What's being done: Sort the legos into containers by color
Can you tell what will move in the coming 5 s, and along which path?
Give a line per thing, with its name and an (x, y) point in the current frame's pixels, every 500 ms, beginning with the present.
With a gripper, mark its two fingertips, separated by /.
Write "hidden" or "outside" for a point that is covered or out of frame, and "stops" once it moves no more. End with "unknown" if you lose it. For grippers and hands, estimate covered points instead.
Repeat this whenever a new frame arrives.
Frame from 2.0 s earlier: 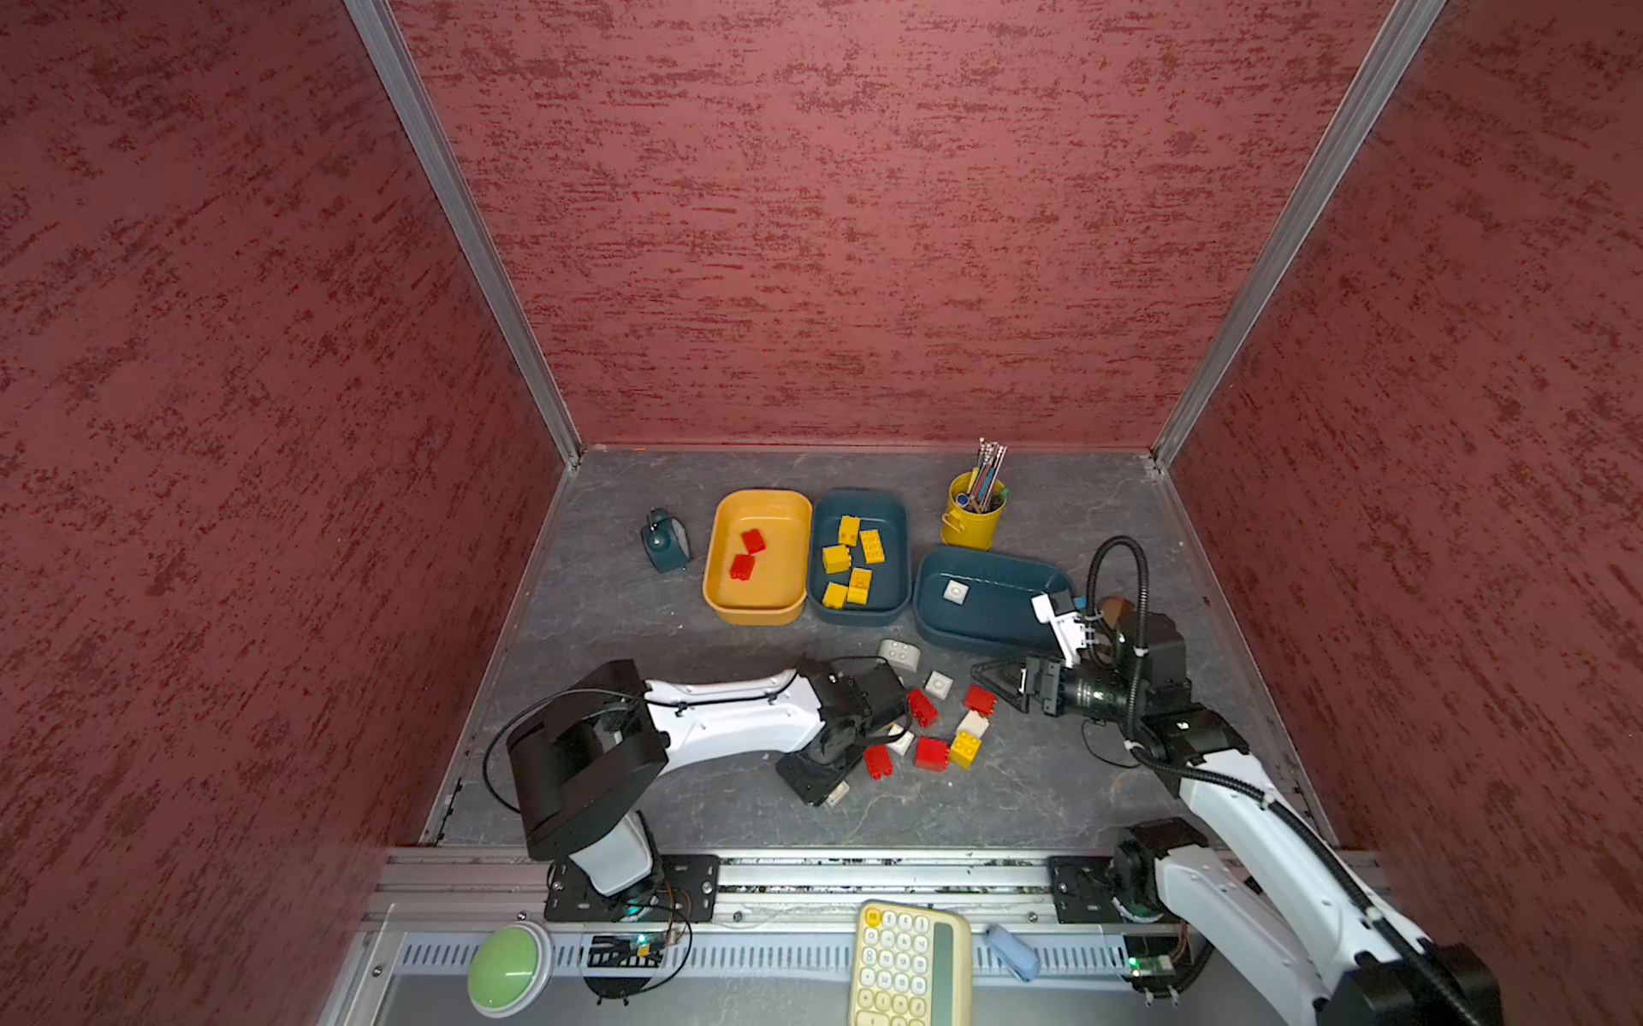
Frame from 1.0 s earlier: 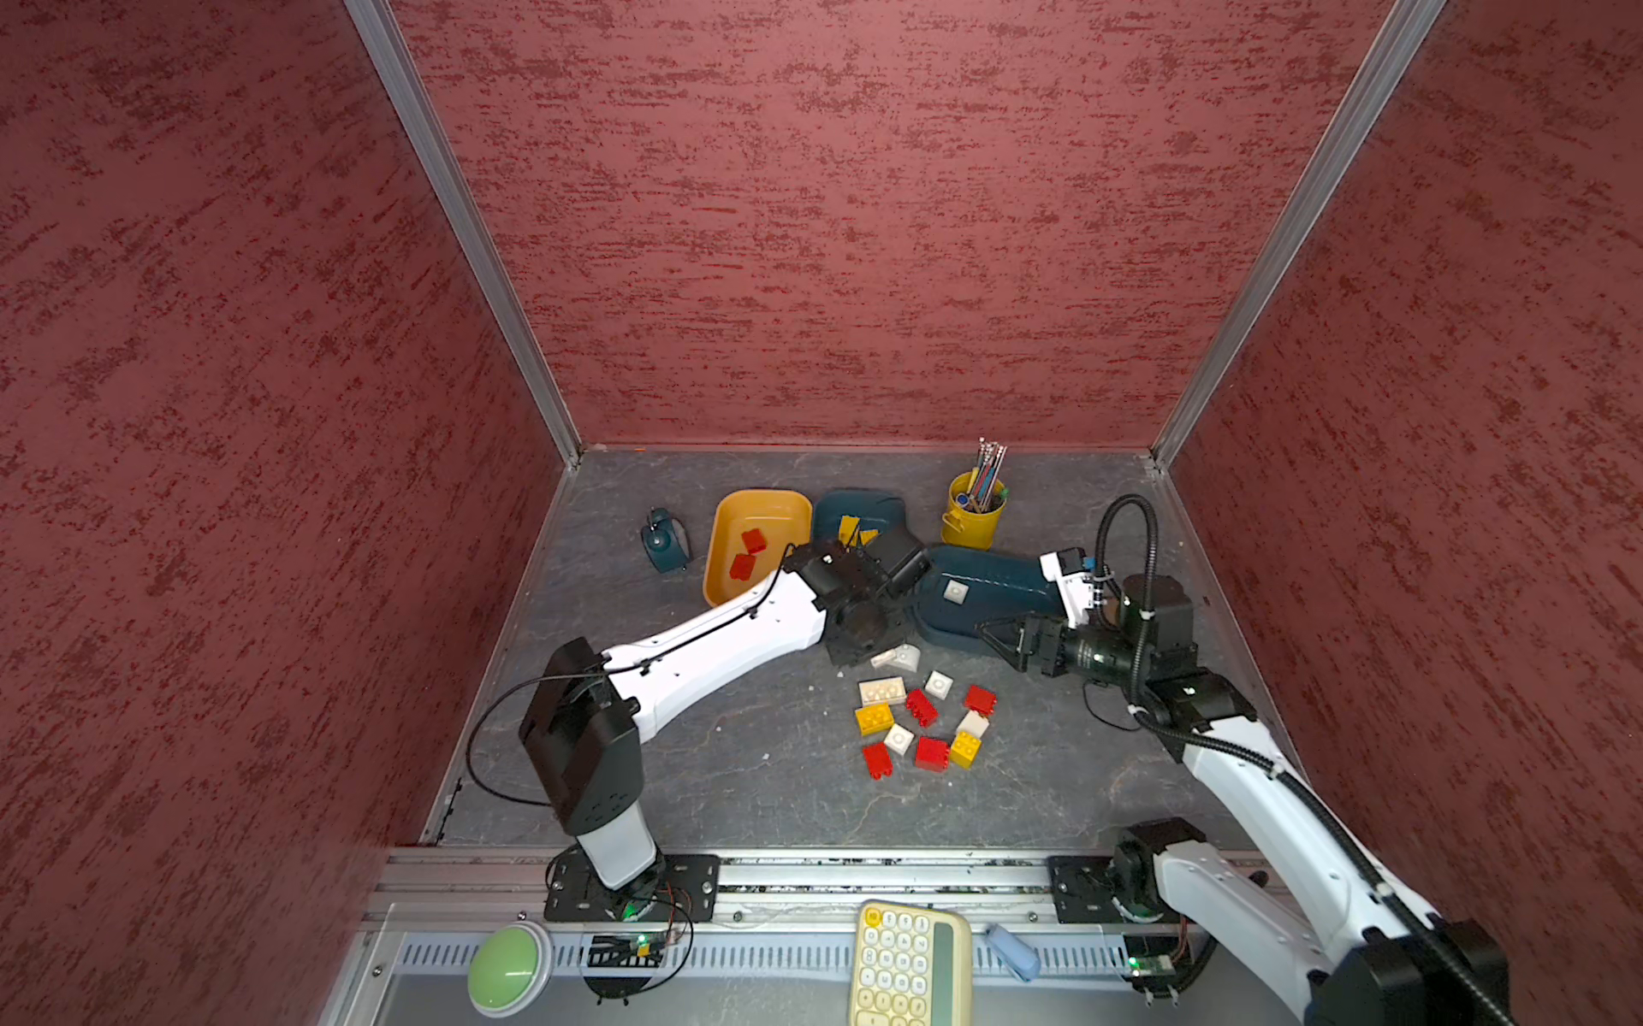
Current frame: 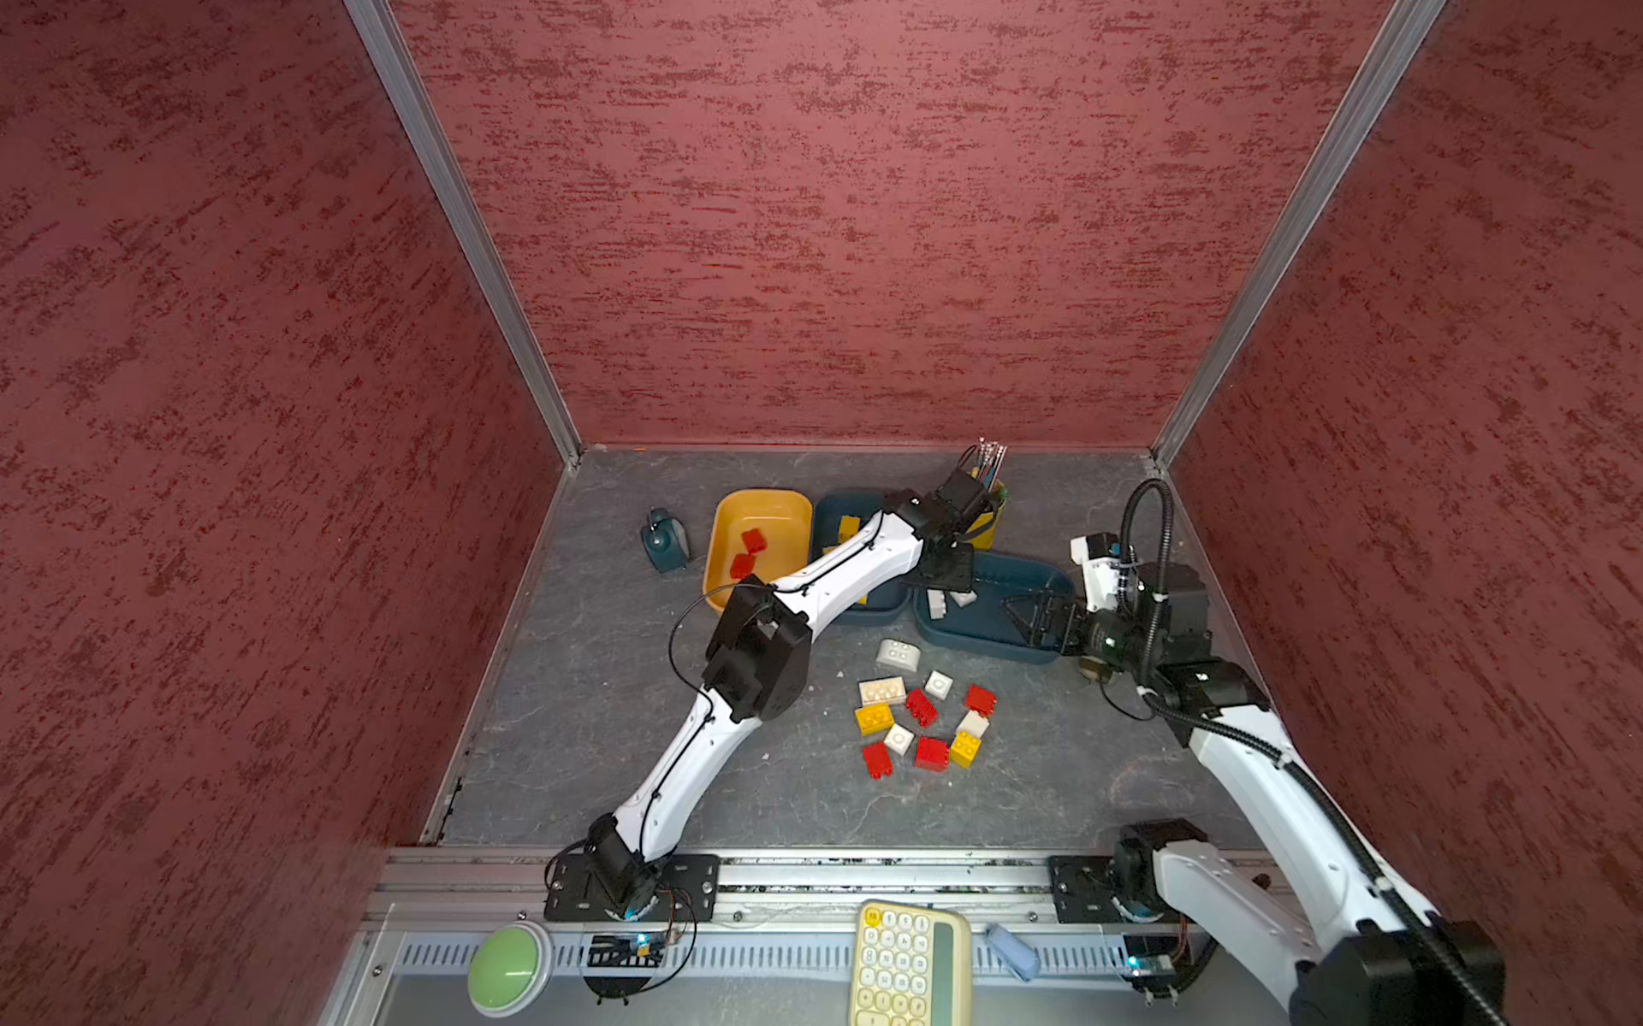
large white lego brick: (899, 654) (899, 654) (899, 654) (899, 654) hidden hidden hidden (919, 587) hidden (960, 621) hidden
robot's left gripper: (927, 579)/(962, 582) (898, 589)/(956, 598) (830, 625)/(889, 631) (767, 629)/(817, 625) (752, 635)/(799, 625) (749, 637)/(794, 626) (753, 637)/(796, 626) (766, 627)/(805, 613) stops
robot's right gripper: (1003, 602)/(1047, 604) (992, 613)/(1030, 610) (936, 638)/(969, 614) (885, 665)/(905, 635) (885, 661)/(897, 637) (895, 667)/(905, 646) (890, 665)/(897, 649) (947, 587)/(959, 573) (956, 611)/(968, 593) (923, 627)/(940, 592) (896, 704)/(903, 663)

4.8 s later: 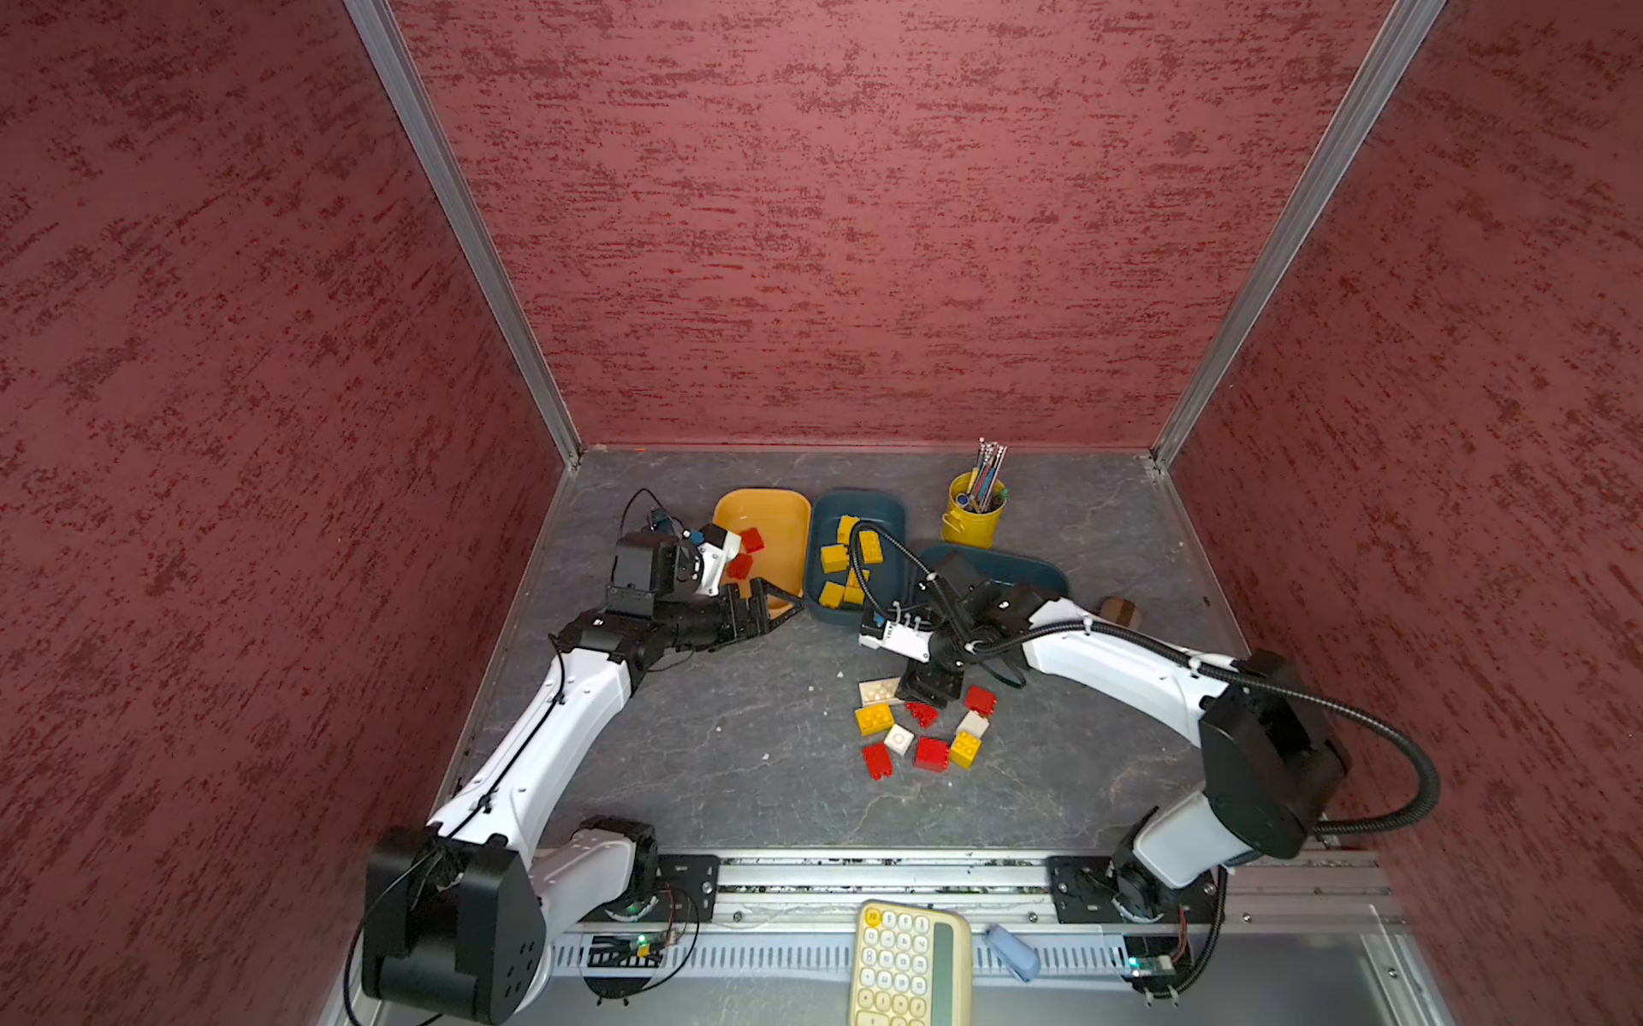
large cream lego brick: (880, 690) (880, 690) (876, 688) (888, 643) (961, 585) (999, 572) hidden (1001, 590) stops
long yellow lego brick: (873, 718) (873, 718) (868, 720) (865, 721) (865, 721) (865, 721) (865, 721) (865, 721) (865, 721) (858, 717) (865, 639)
robot's right gripper: (901, 694)/(910, 654) (896, 710)/(900, 671) (885, 705)/(887, 675) (879, 681)/(881, 663) (982, 585)/(992, 571) (999, 590)/(1011, 573) (953, 596)/(969, 564) (884, 706)/(884, 661) (878, 746)/(873, 704) (865, 734)/(861, 708) (870, 681)/(870, 662)

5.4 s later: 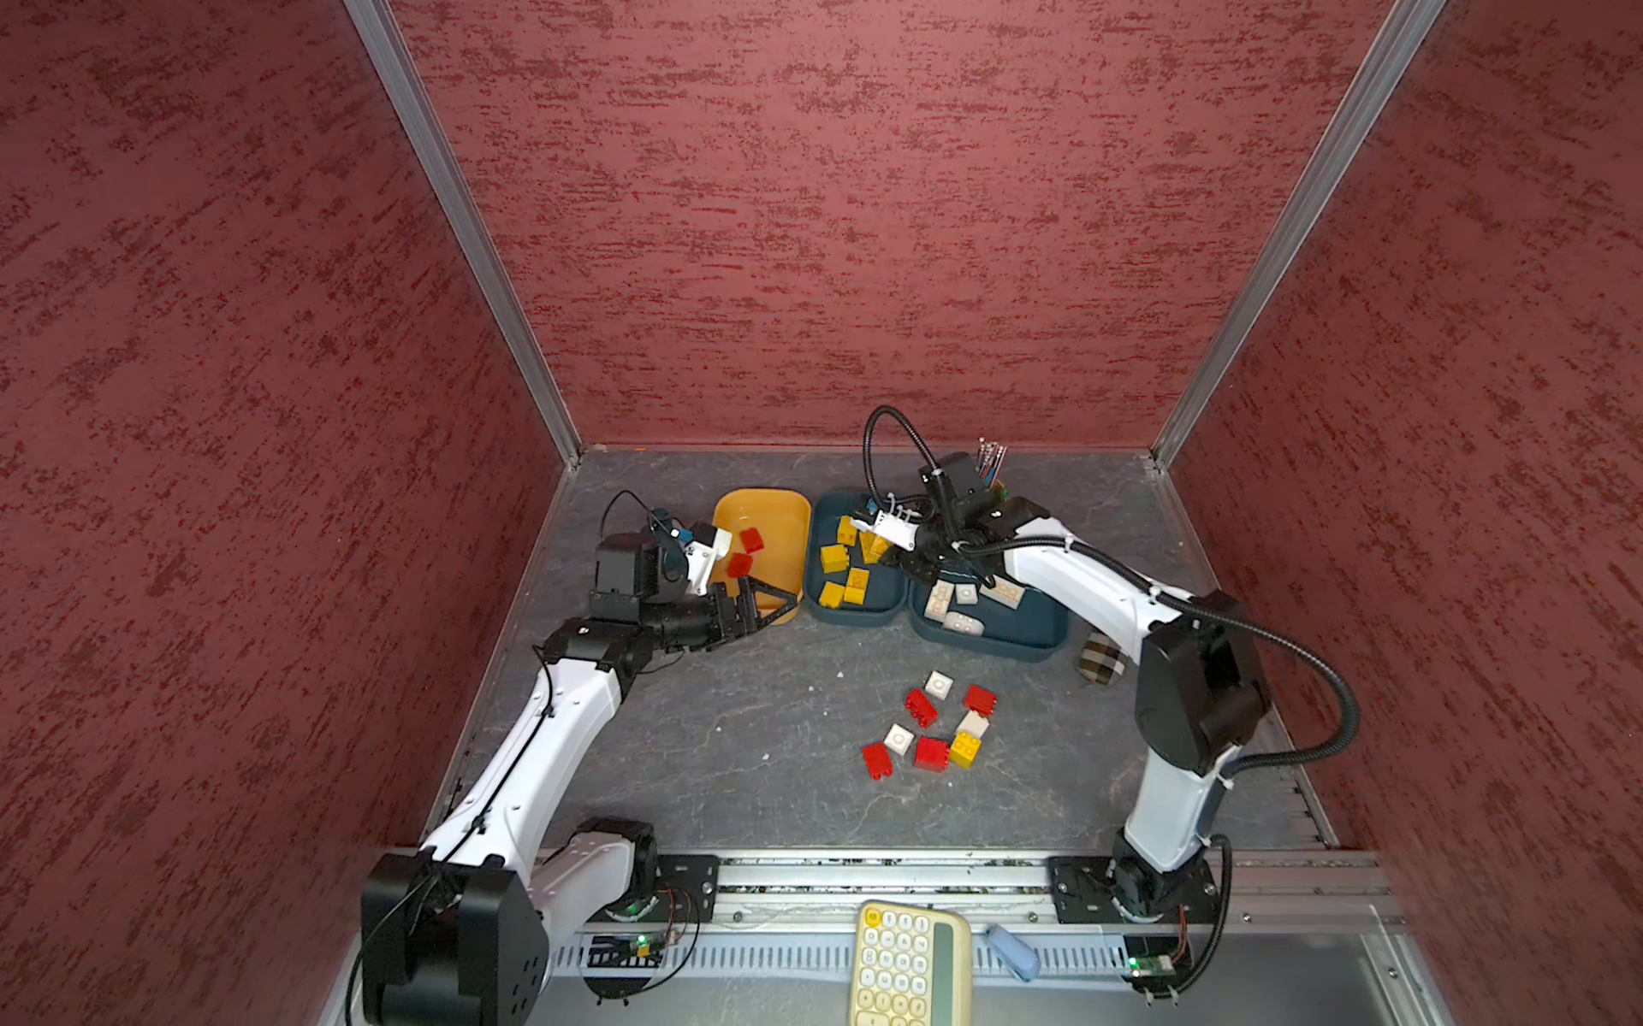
robot's left gripper: (762, 616)/(795, 601) (762, 617)/(795, 602) (762, 617)/(796, 602) (756, 621)/(791, 604) (752, 623)/(787, 606) (751, 625)/(785, 607) (752, 621)/(785, 605) (751, 621)/(784, 604) (748, 624)/(780, 606) (739, 626)/(773, 606) (727, 627)/(764, 606)
robot's right gripper: (883, 561)/(889, 544) (880, 570)/(886, 552) (883, 589)/(891, 557) (866, 710)/(881, 667) (853, 785)/(883, 759) (855, 787)/(886, 766) (865, 783)/(895, 763) (853, 769)/(878, 751) (859, 757)/(874, 745) (827, 640)/(842, 633) (770, 549)/(784, 544)

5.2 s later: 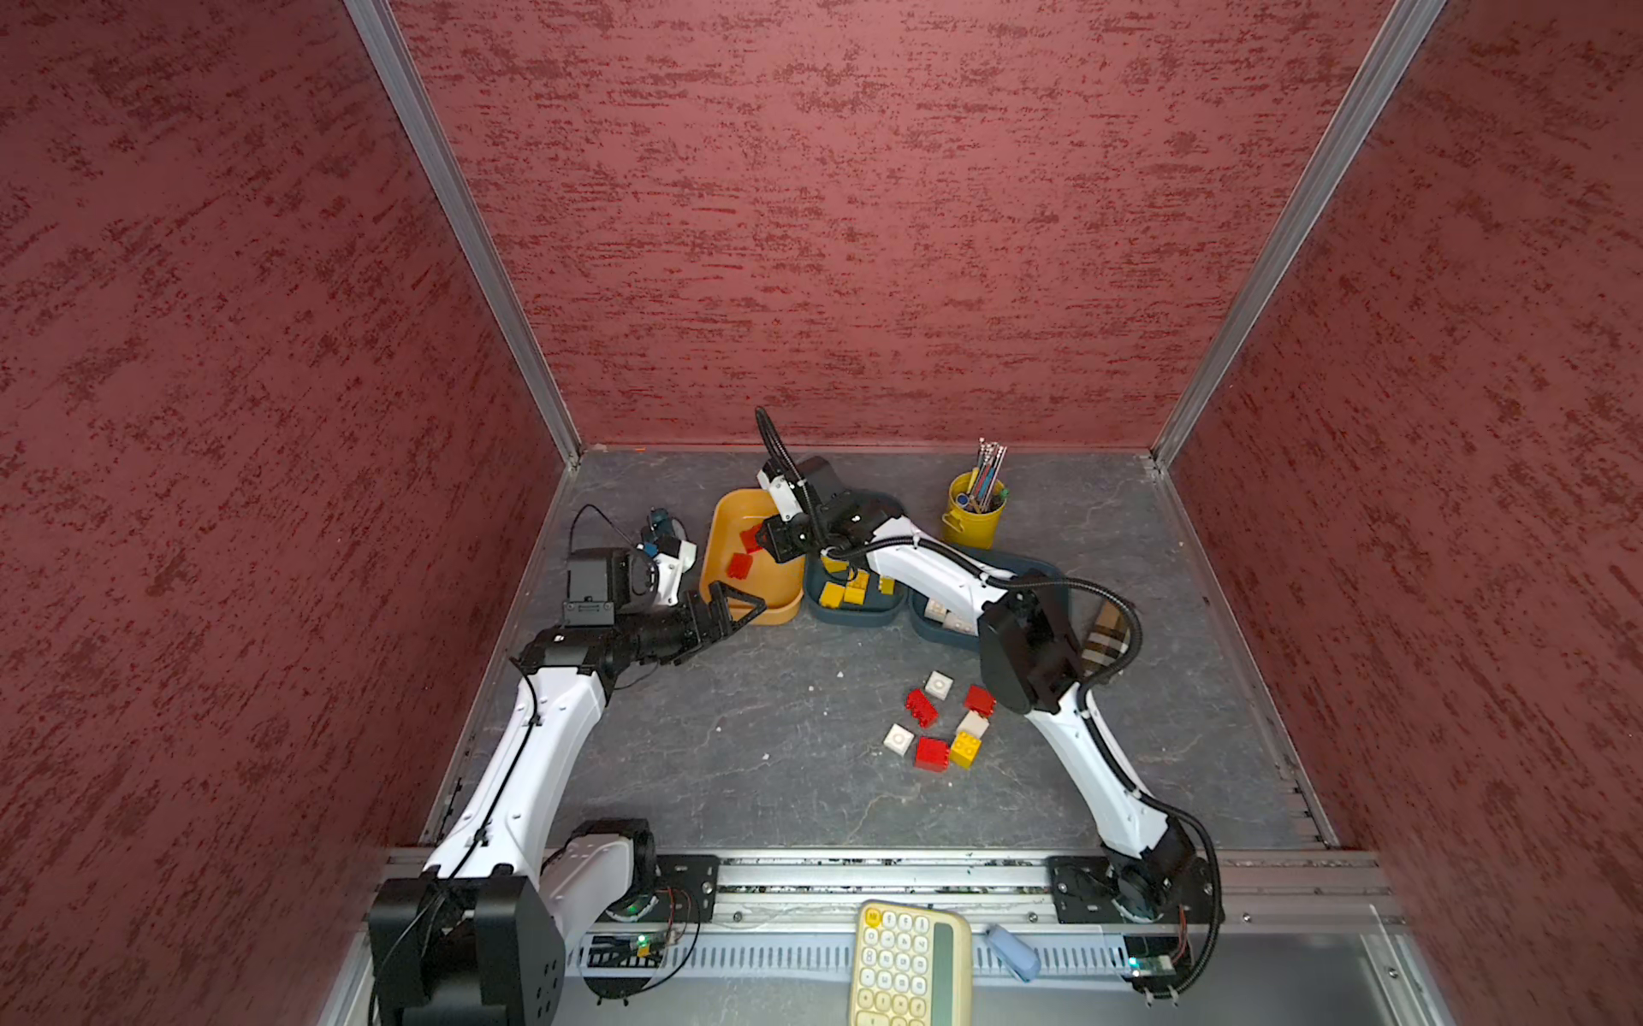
red lego brick: (922, 705) (922, 705) (922, 705) (922, 705) hidden hidden hidden hidden (770, 528) stops
robot's right gripper: (766, 532)/(780, 526) (771, 519)/(800, 507) (849, 586)/(882, 564) (916, 696)/(945, 682) (912, 711)/(929, 702) (904, 692)/(915, 686) (802, 572)/(812, 567) (763, 536)/(772, 532) (764, 529)/(792, 515) (846, 612)/(879, 588) (872, 723)/(901, 690)

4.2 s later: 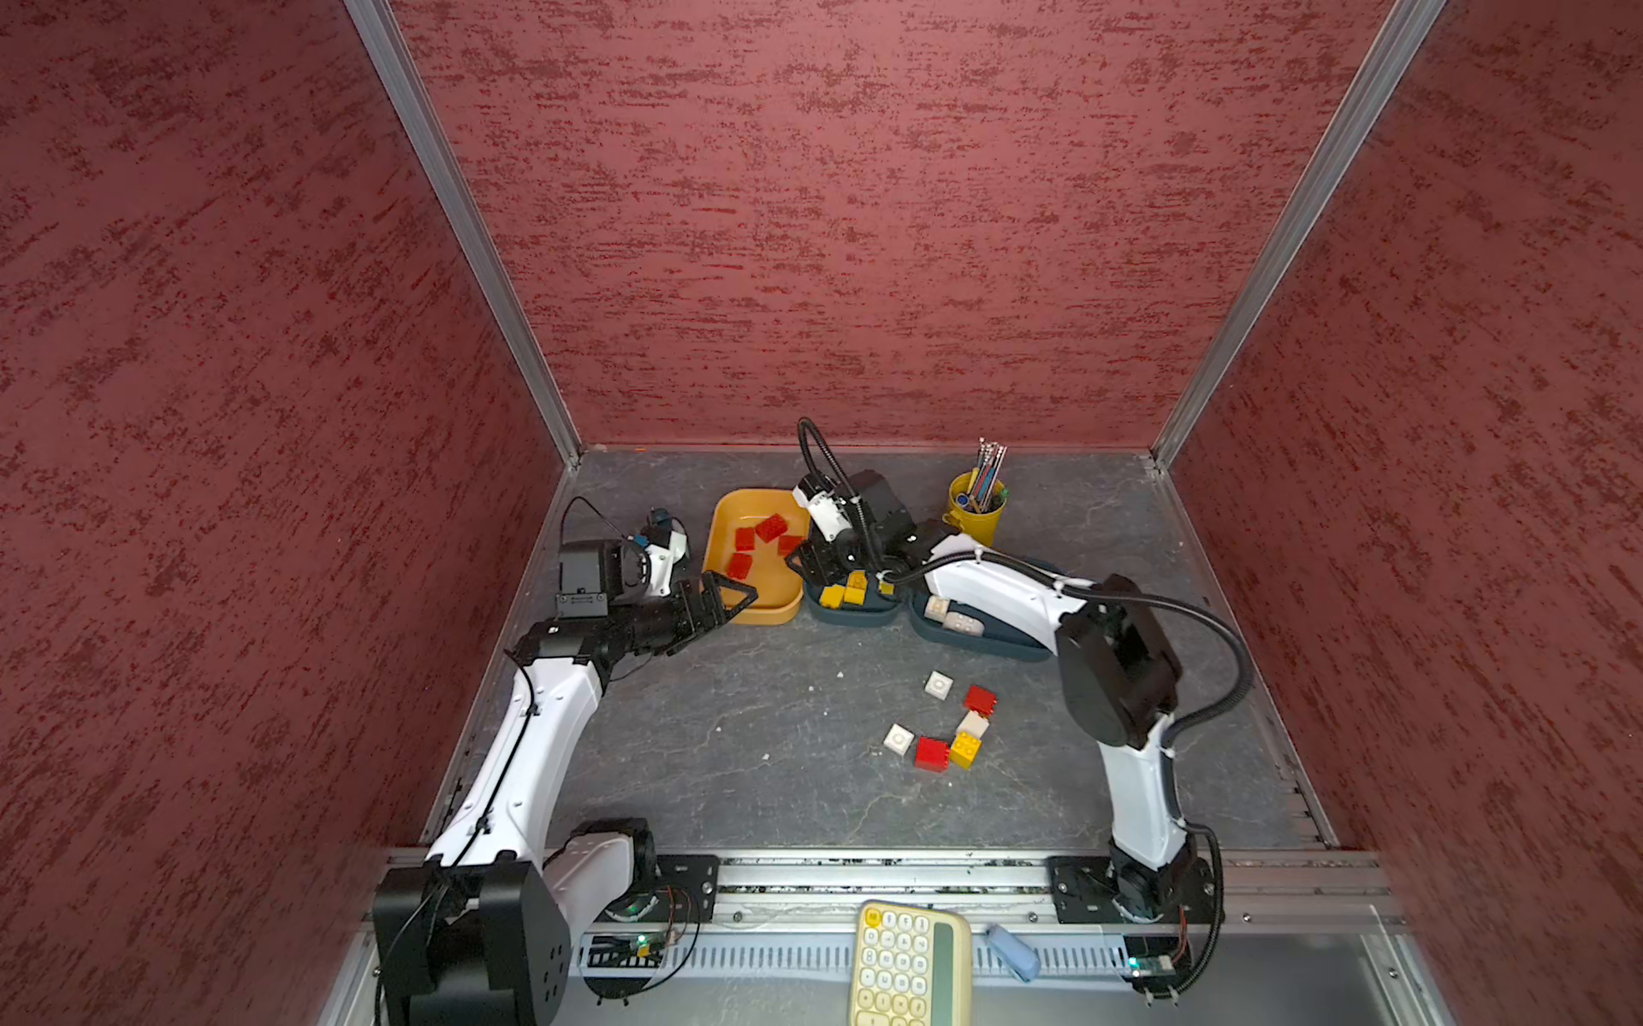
robot's left gripper: (718, 616)/(755, 594) (727, 617)/(763, 594) (729, 620)/(766, 597) (727, 624)/(765, 600) (731, 625)/(768, 601) (768, 626)/(805, 606) (772, 617)/(810, 597) (769, 620)/(808, 599) (765, 624)/(805, 603) (761, 622)/(801, 602) (776, 626)/(816, 607)
robot's right gripper: (793, 557)/(823, 539) (871, 669)/(903, 642) (878, 740)/(905, 707) (891, 750)/(907, 727) (891, 697)/(903, 683) (967, 582)/(982, 574) (972, 603)/(1004, 586) (932, 707)/(955, 676) (931, 703)/(952, 671) (933, 687)/(943, 673) (984, 617)/(999, 606)

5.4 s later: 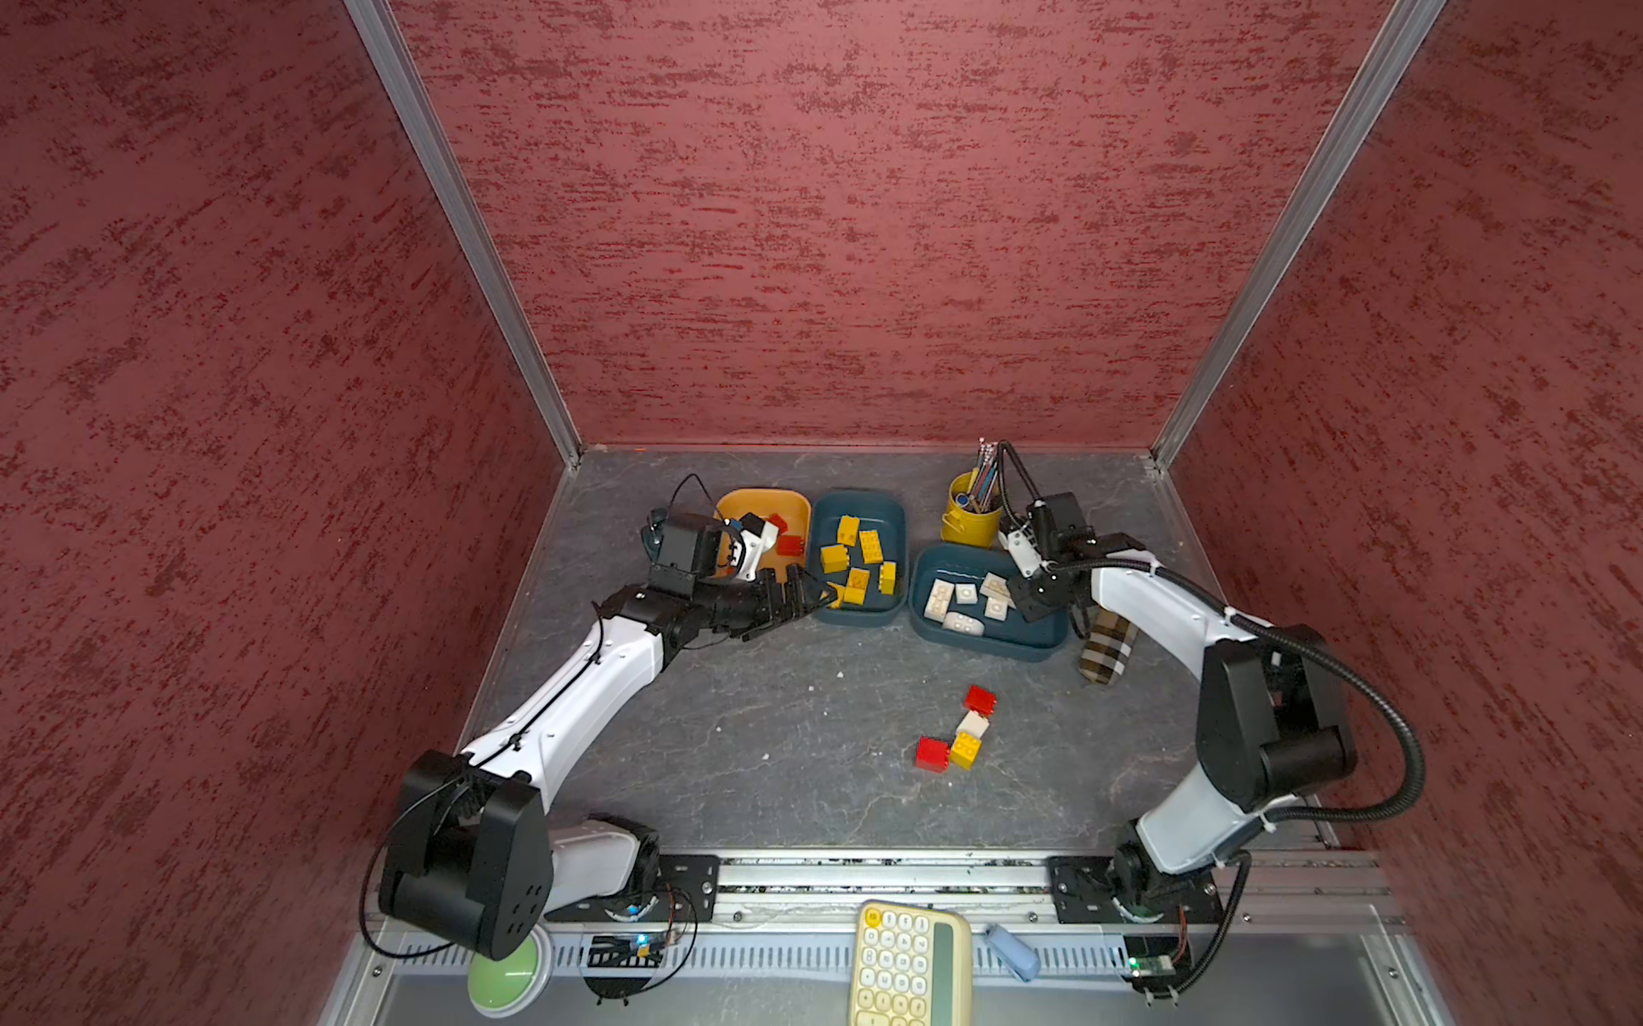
red lego brick: (932, 752) (932, 752) (932, 752) hidden (892, 679) (816, 570) (770, 552) stops
robot's left gripper: (796, 612)/(835, 595) (784, 614)/(824, 594) (771, 614)/(811, 594) (763, 620)/(804, 601) (754, 621)/(795, 600) (720, 617)/(760, 594) (718, 624)/(757, 598) (721, 627)/(758, 602) (751, 636)/(790, 614) stops
robot's right gripper: (1019, 603)/(1039, 593) (967, 628)/(997, 603) (920, 764)/(931, 719) (928, 774)/(933, 746) (900, 689)/(907, 670) (803, 578)/(813, 566) (765, 558)/(778, 544) (792, 571)/(819, 542) (910, 657)/(940, 623) (979, 689)/(1006, 662) (978, 705)/(997, 682)

